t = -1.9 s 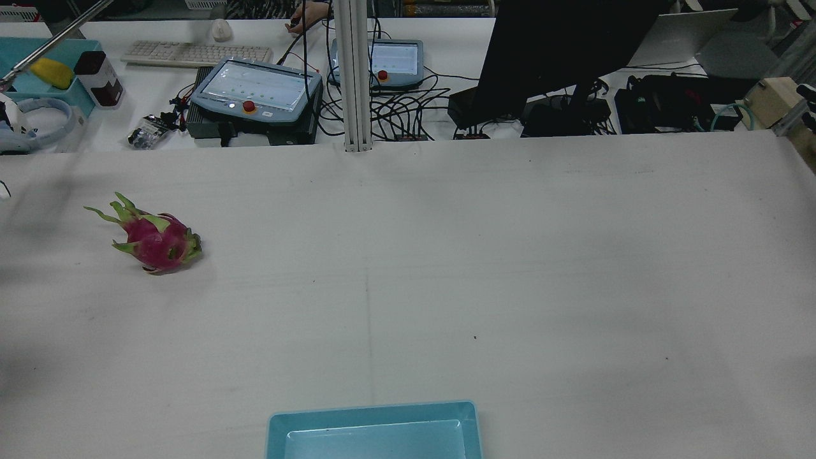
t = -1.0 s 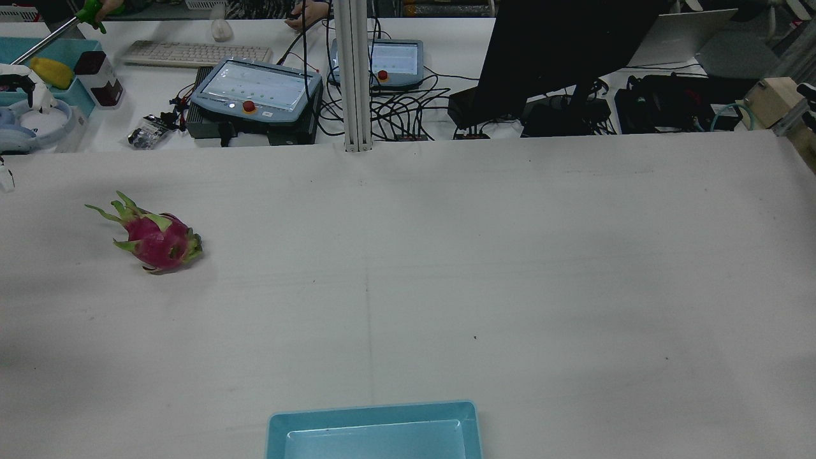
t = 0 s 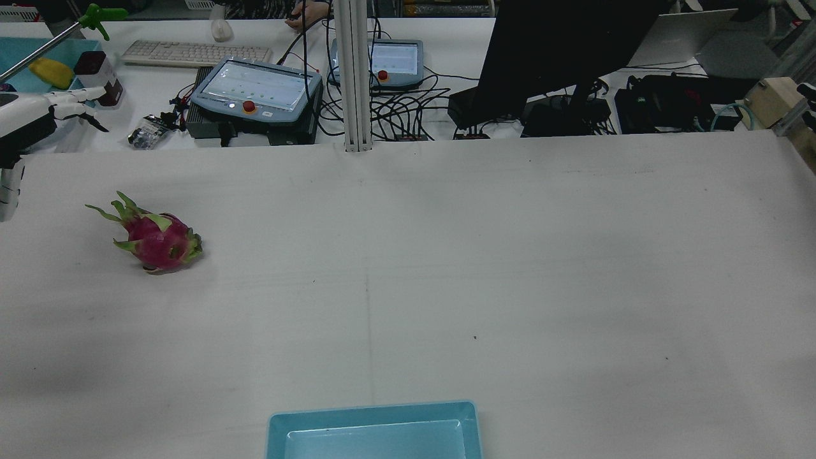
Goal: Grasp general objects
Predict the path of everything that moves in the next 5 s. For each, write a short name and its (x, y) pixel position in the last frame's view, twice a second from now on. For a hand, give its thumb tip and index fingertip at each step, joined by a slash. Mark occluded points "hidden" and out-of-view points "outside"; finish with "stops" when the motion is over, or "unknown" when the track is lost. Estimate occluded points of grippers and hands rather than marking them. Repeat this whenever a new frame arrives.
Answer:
pink dragon fruit: (158, 240) (158, 240) (158, 240) (158, 240) (158, 240) (158, 240) (153, 242) (150, 245) (159, 243) (184, 238) (224, 225)
white five-fingered robot hand: (3, 219)/(107, 130) (58, 232)/(155, 146) (108, 252)/(181, 172) (131, 269)/(193, 194) (138, 283)/(198, 212) (141, 286)/(197, 218) (134, 284)/(185, 227) (123, 276)/(181, 236) (126, 277)/(187, 226) (145, 276)/(204, 214) (183, 266)/(227, 194)

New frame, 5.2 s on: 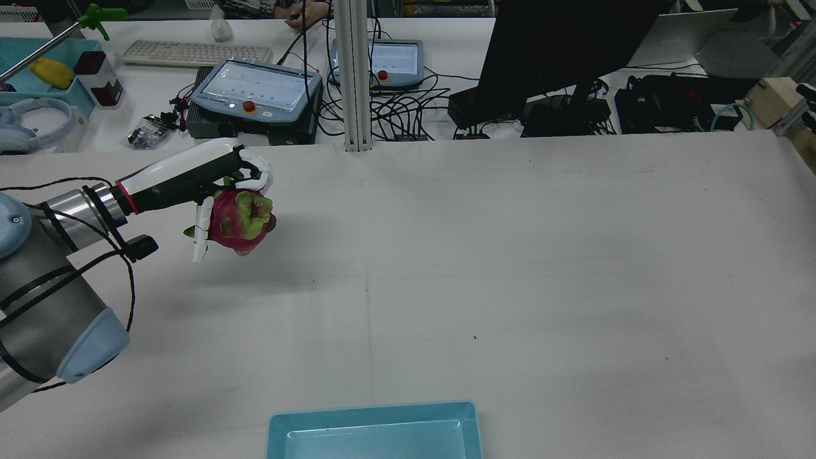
pink dragon fruit: (237, 219) (279, 229) (363, 308) (437, 419) (433, 436) (421, 454) (405, 458) (404, 458) (366, 458) stops
white five-fingered robot hand: (198, 261)/(235, 186) (229, 273)/(270, 188) (301, 348)/(354, 260) (364, 452)/(433, 366) (361, 458)/(429, 385) (355, 458)/(419, 408) (344, 458)/(407, 423) (354, 458)/(489, 449) (329, 441)/(441, 398) (296, 346)/(386, 290) (222, 258)/(279, 194)

